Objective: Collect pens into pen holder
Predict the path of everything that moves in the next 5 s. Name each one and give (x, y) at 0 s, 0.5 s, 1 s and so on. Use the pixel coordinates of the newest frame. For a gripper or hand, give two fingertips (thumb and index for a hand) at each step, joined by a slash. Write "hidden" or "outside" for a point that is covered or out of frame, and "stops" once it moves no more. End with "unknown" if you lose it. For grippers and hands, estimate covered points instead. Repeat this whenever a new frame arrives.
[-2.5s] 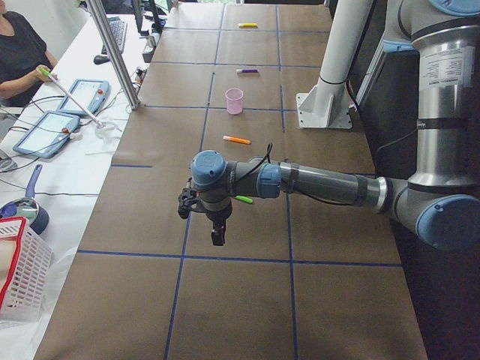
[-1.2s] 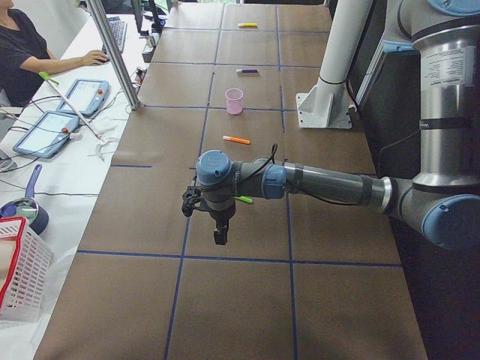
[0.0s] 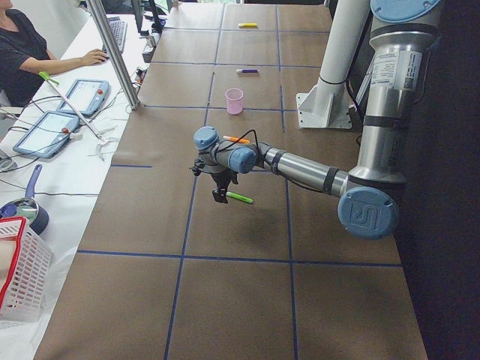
green pen: (239, 197) (239, 197) (239, 197) (239, 197) (239, 196) (236, 171) (232, 129) (228, 87) (232, 77) (232, 79) (229, 86)
hand on the right: outside outside outside (108, 35)/(115, 32) (112, 33)/(120, 30) (111, 34)/(118, 32) (105, 38)/(111, 39) (99, 42)/(104, 45) stops
robot's left gripper: (227, 202)/(236, 185) (227, 202)/(237, 187) (229, 202)/(237, 190) (232, 200)/(237, 192) (234, 198)/(236, 195) (229, 179)/(231, 176) (222, 124)/(224, 122) (224, 84)/(225, 82) (235, 77)/(236, 74) (228, 77)/(230, 75) (226, 82)/(228, 78)

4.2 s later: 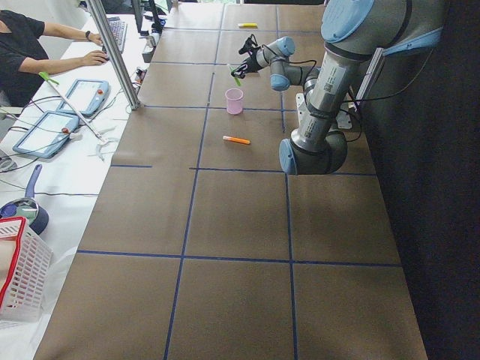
green pen: (234, 75) (230, 82) (231, 90) (234, 99) stops
yellow pen: (247, 25) (247, 25) (247, 25) (247, 25) (247, 25) (247, 25) (247, 25) (247, 25) (247, 25) (246, 26) (238, 26)
robot's left gripper: (233, 76)/(234, 74) (227, 80)/(228, 78) (226, 83)/(230, 76) (223, 81)/(230, 69) (219, 83)/(225, 71) stops
robot's right gripper: (248, 4)/outside (248, 4)/outside (249, 5)/outside (247, 11)/(246, 5) (243, 18)/(243, 13) (245, 25)/(246, 19) (248, 27)/(248, 22) (248, 29)/(249, 24) (249, 29)/(249, 26) (249, 29)/(249, 27) (244, 28)/(244, 27)

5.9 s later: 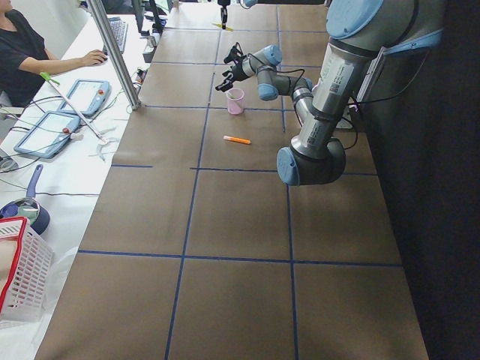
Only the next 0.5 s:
yellow pen: (223, 27) (221, 51)
robot's left gripper: (216, 89)/(223, 77) (213, 103)/(220, 90)
robot's right gripper: (224, 31)/(224, 30) (219, 54)/(219, 53)

